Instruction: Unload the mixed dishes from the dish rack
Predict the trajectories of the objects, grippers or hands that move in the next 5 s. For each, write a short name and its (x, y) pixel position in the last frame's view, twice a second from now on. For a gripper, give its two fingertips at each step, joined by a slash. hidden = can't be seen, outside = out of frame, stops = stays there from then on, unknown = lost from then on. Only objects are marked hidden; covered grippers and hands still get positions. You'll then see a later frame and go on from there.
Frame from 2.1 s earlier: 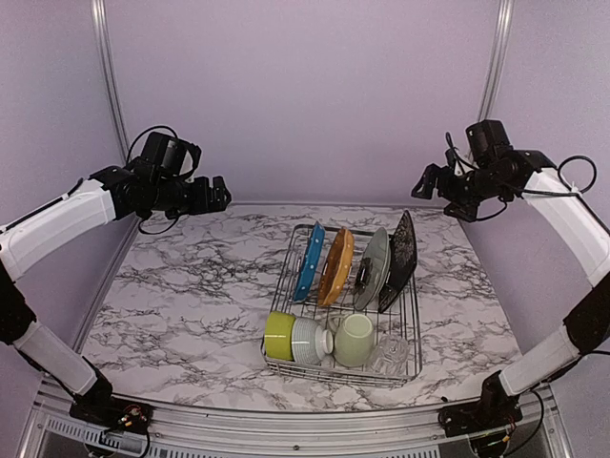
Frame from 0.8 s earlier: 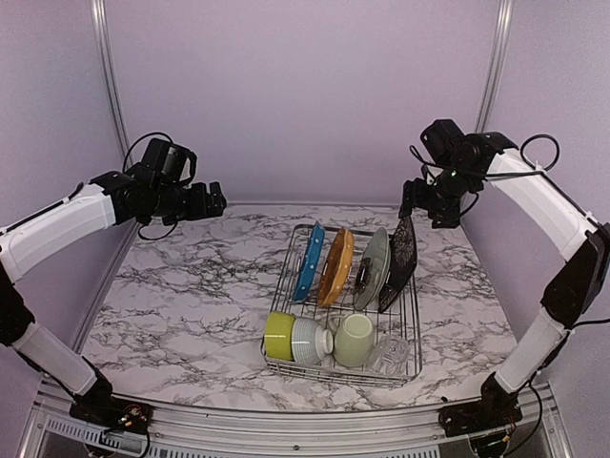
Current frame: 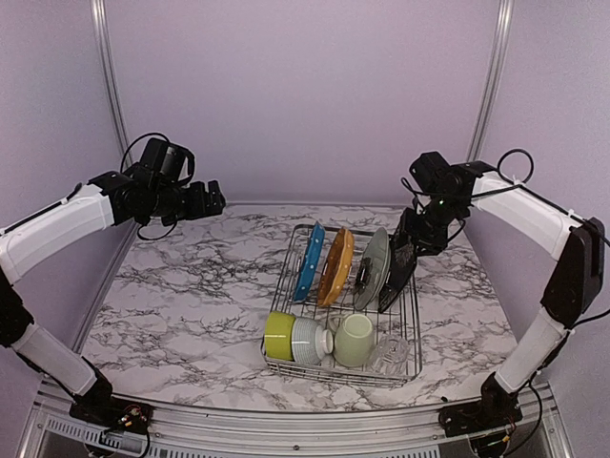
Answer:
black floral square plate: (399, 261) (399, 261) (400, 261) (401, 261) (404, 259) (411, 252) (417, 239) (431, 211) (421, 169) (357, 138) (310, 150)
robot's left gripper: (188, 210)/(224, 202) (187, 208)/(222, 198) (187, 207)/(222, 198) (187, 206)/(222, 197) (188, 205)/(223, 195) (188, 205)/(224, 196) (191, 205)/(226, 196) (194, 203)/(229, 194) (200, 193)/(233, 184) (222, 167)/(249, 158) (238, 166)/(256, 157)
robot's right gripper: (396, 247)/(416, 253) (396, 248)/(411, 254) (398, 252)/(411, 256) (408, 254)/(415, 256) (414, 252)/(420, 253) (424, 239)/(429, 240) (428, 234)/(432, 235) (449, 203)/(453, 205) (451, 156)/(455, 158) (374, 139)/(376, 141) (318, 155)/(320, 156)

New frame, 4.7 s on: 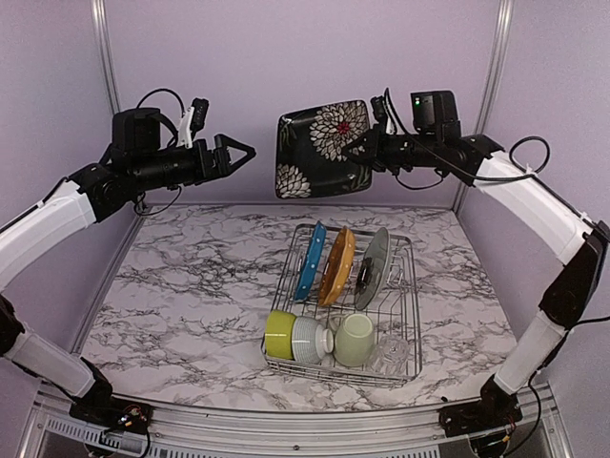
black floral square plate: (323, 150) (301, 150) (283, 151) (282, 157) (279, 172) (254, 188) (205, 201) (182, 218) (181, 236) (185, 240) (186, 241)
robot's left gripper: (230, 161)/(254, 153) (240, 170)/(254, 162) (244, 169)/(252, 164) (246, 174)/(248, 172) (250, 187)/(251, 185) (230, 194)/(231, 192) (186, 216)/(187, 214) (167, 239)/(167, 237) (174, 257)/(174, 255) (181, 258)/(181, 255) (185, 253)/(184, 244)
robot's right gripper: (343, 151)/(345, 152) (313, 154)/(315, 156) (302, 154)/(303, 156) (299, 163)/(300, 165) (302, 153)/(308, 164) (332, 140)/(350, 159) (385, 125)/(415, 143) (412, 128)/(442, 149) (410, 138)/(440, 158) (409, 140)/(439, 161) (413, 142)/(443, 162)

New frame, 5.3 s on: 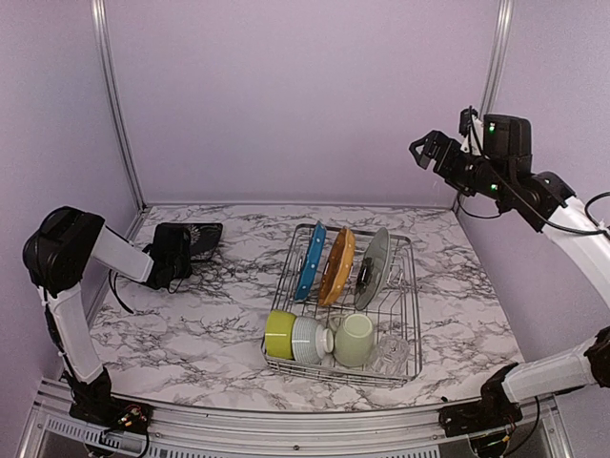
pale green flower plate: (373, 268) (373, 268) (373, 268) (373, 268) (373, 268) (373, 268) (372, 268) (371, 268) (372, 266) (378, 258) (386, 245)
robot's left gripper: (185, 261)/(183, 243) (185, 272)/(183, 245) (174, 254)/(182, 219) (128, 198)/(150, 166) (117, 196)/(142, 164) (113, 197)/(138, 165) (113, 200)/(138, 168) (113, 203)/(137, 170) (113, 206)/(138, 174) (114, 206)/(139, 174) (117, 201)/(142, 170)
robot's right gripper: (413, 146)/(443, 167) (412, 151)/(443, 173) (397, 170)/(430, 190) (379, 210)/(415, 227) (366, 238)/(400, 254) (366, 252)/(393, 262) (371, 254)/(390, 261) (372, 252)/(382, 255) (379, 255)/(386, 256) (388, 240)/(394, 241) (397, 230)/(402, 231)

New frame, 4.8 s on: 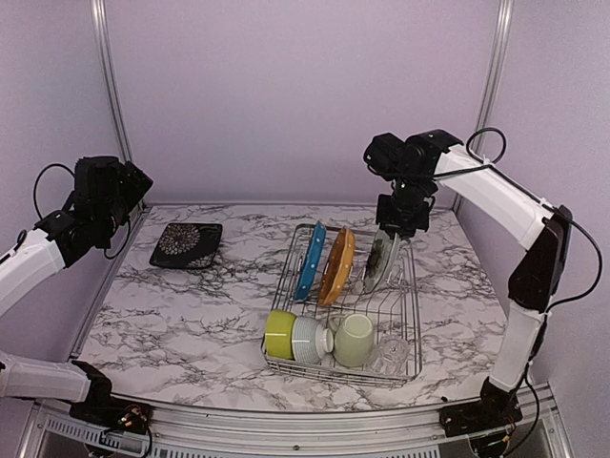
pale green flower plate: (382, 253) (394, 229) (402, 186) (363, 171) (327, 159) (315, 166) (307, 175) (257, 170) (213, 181) (191, 197) (186, 225)
robot's left gripper: (116, 204)/(141, 172) (123, 199)/(149, 170) (164, 166)/(191, 146) (230, 146)/(247, 134) (261, 176)/(274, 170) (279, 179)/(282, 177) (278, 191)/(279, 190) (230, 187)/(231, 185) (193, 199)/(194, 196) (172, 213)/(173, 210) (172, 240)/(173, 238)
robot's right gripper: (391, 237)/(397, 238) (410, 213)/(416, 215) (417, 173)/(422, 174) (369, 146)/(373, 148) (343, 150)/(346, 152) (331, 151)/(333, 153) (335, 146)/(347, 158) (345, 131)/(361, 148) (344, 146)/(361, 162) (347, 151)/(365, 167) (351, 153)/(369, 170)

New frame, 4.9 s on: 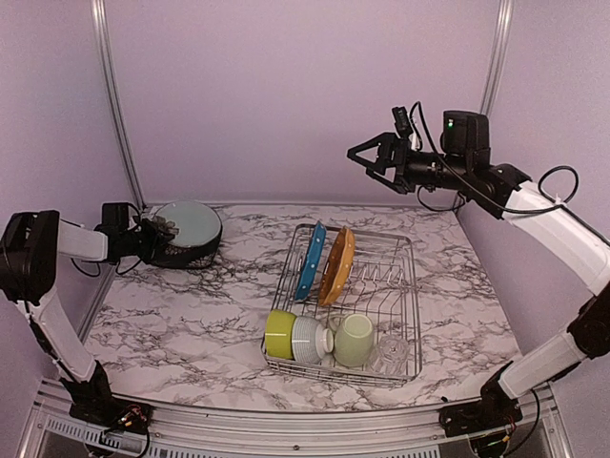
pale green flower plate: (186, 224) (187, 233) (186, 241) stops
robot's left gripper: (172, 238)/(173, 236) (176, 249)/(177, 247) (172, 255)/(177, 242) (157, 258)/(174, 235) (154, 257)/(175, 236) (134, 221)/(163, 207) (105, 168)/(135, 148) (138, 187)/(171, 173) (135, 188)/(168, 173) (136, 188)/(169, 173) (137, 193)/(170, 177)
robot's right gripper: (349, 153)/(367, 170) (356, 152)/(375, 170) (358, 153)/(377, 171) (357, 156)/(377, 174) (357, 157)/(376, 174) (356, 162)/(384, 177) (377, 161)/(409, 175) (350, 200)/(381, 220) (336, 241)/(363, 257) (333, 251)/(356, 264) (334, 254)/(354, 265)

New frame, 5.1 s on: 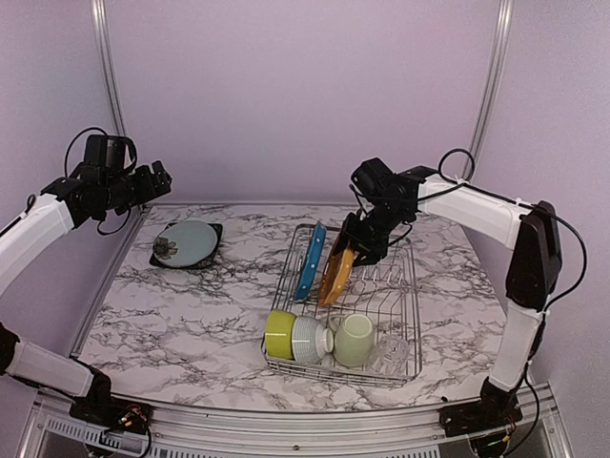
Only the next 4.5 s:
orange polka-dot plate: (336, 267) (338, 267) (341, 266) (347, 252) (352, 242) (348, 205) (339, 167) (318, 155) (301, 162) (298, 167)
robot's left gripper: (137, 194)/(170, 179) (137, 197)/(170, 181) (136, 197)/(169, 181) (136, 197)/(169, 181) (138, 197)/(170, 181) (139, 194)/(171, 177) (166, 178)/(194, 166) (214, 159)/(233, 153) (242, 179)/(255, 175) (254, 183)/(259, 179)
robot's right gripper: (334, 254)/(352, 265) (335, 255)/(347, 261) (343, 255)/(352, 259) (348, 241)/(357, 245) (356, 229)/(365, 234) (384, 198)/(393, 203) (366, 146)/(372, 151) (334, 140)/(338, 145) (315, 163)/(319, 167) (313, 164)/(317, 168)

